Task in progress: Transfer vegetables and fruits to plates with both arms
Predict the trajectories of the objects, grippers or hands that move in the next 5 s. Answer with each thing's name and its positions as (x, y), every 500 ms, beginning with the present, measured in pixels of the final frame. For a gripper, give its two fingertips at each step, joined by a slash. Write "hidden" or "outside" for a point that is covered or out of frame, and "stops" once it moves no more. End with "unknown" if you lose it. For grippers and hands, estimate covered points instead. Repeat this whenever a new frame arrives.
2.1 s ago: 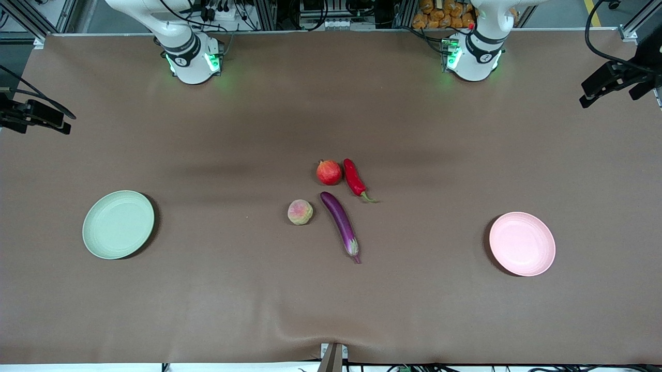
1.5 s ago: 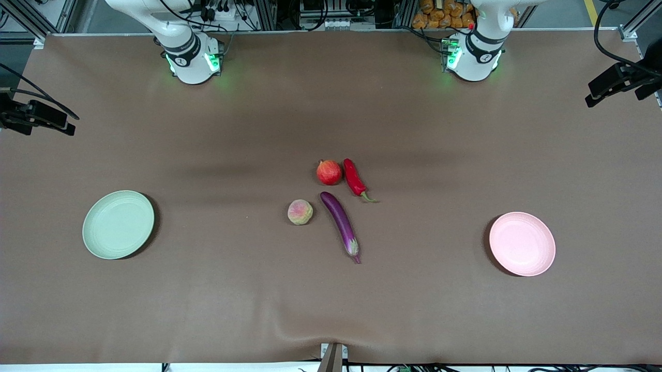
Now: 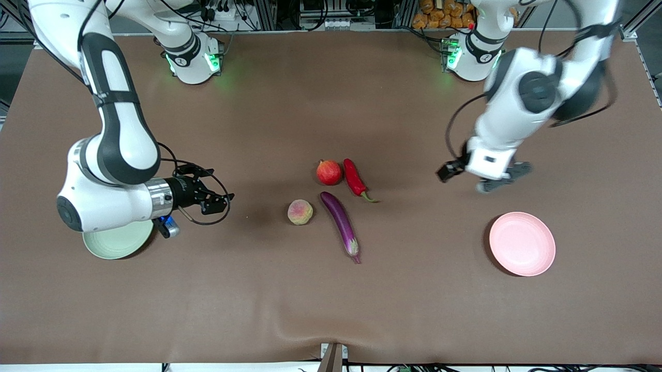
pink-green peach: (300, 212) (300, 212) (300, 212) (300, 212) (302, 213) (262, 207) (181, 204) (116, 211) (112, 221) (115, 213) hidden
red chili pepper: (356, 181) (356, 181) (356, 181) (356, 181) (357, 186) (395, 203) (461, 218) (518, 227) (545, 234) (536, 237) (537, 237)
robot's left gripper: (442, 181)/(469, 167) (382, 181)/(404, 165) (351, 191)/(371, 175) (350, 194)/(369, 181) (361, 201)/(368, 195) (394, 223)/(402, 217) (472, 237)/(481, 232) (524, 249)/(534, 245) (543, 252)/(554, 250) (534, 256)/(558, 251) (494, 250)/(518, 238)
robot's right gripper: (214, 172)/(232, 195) (230, 177)/(244, 201) (250, 192)/(263, 215) (276, 202)/(290, 223) (295, 210)/(307, 227) (273, 209)/(284, 226) (154, 199)/(172, 209) (98, 220)/(118, 221) (98, 215)/(122, 214) (144, 191)/(169, 199) (177, 177)/(197, 191)

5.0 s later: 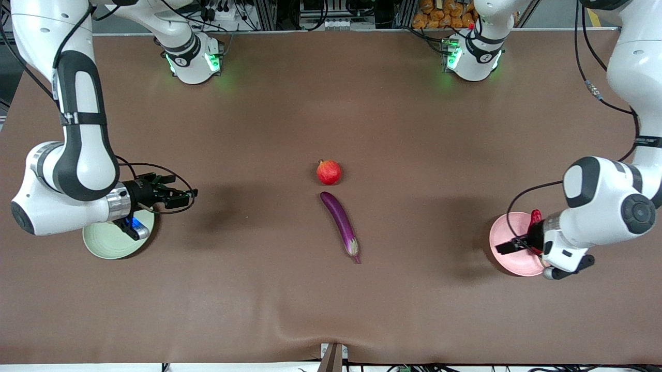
red pomegranate: (329, 173) (329, 173) (329, 173) (329, 173) (329, 173) (329, 173) (329, 173) (334, 170) (333, 173) (324, 182) (242, 200)
purple eggplant: (341, 224) (341, 224) (341, 224) (341, 224) (341, 227) (422, 241) (512, 232) (534, 229) (528, 229) (519, 228) (517, 228)
robot's left gripper: (497, 250)/(521, 239) (406, 238)/(426, 219) (354, 238)/(372, 220) (331, 233)/(348, 220) (335, 232)/(344, 226) (423, 248)/(434, 243) (508, 237)/(519, 235) (530, 233)/(541, 232) (522, 233)/(534, 232) (515, 235)/(543, 233) (528, 232)/(560, 229)
robot's right gripper: (176, 178)/(196, 191) (184, 173)/(203, 188) (198, 168)/(216, 181) (210, 177)/(232, 174) (253, 183)/(278, 167) (280, 187)/(305, 170) (306, 181)/(329, 167) (324, 180)/(347, 167) (329, 174)/(352, 161) (322, 186)/(342, 176) (235, 206)/(258, 198)

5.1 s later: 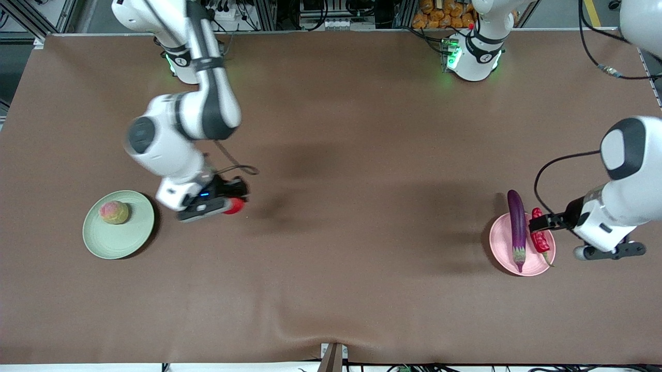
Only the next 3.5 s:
red pomegranate: (232, 203) (137, 219) (135, 222) stops
robot's left gripper: (532, 229)/(565, 226) (584, 176)/(625, 169) (597, 153)/(641, 146) (573, 150)/(618, 146) (560, 142)/(606, 139) (558, 134)/(603, 131) (559, 119)/(605, 116) (553, 120)/(597, 118)
robot's right gripper: (220, 207)/(243, 200) (124, 225)/(146, 215) (120, 237)/(144, 226) (111, 215)/(133, 208) (86, 177)/(115, 175) (21, 138)/(61, 137) (22, 121)/(63, 125) (29, 117)/(70, 121)

